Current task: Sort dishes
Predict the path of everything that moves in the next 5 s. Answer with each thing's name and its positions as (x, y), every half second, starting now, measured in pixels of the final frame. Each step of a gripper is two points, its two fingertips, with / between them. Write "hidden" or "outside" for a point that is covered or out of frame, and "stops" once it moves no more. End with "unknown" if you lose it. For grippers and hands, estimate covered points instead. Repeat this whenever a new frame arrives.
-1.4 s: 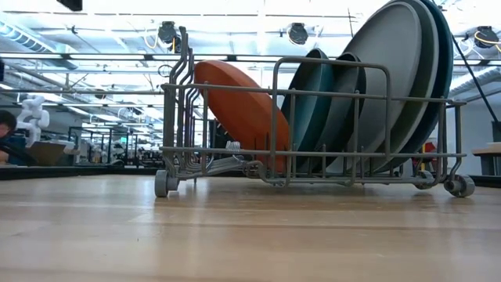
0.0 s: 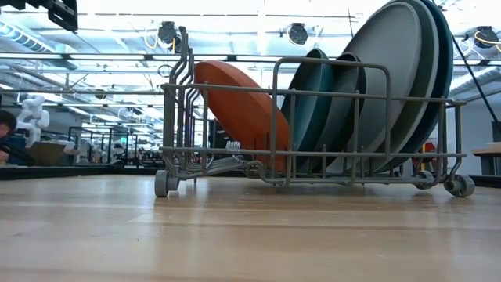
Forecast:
robot's right gripper: outside outside outside (424, 19)/(424, 19) (427, 47)/(427, 47) (412, 54)/(412, 54) stops

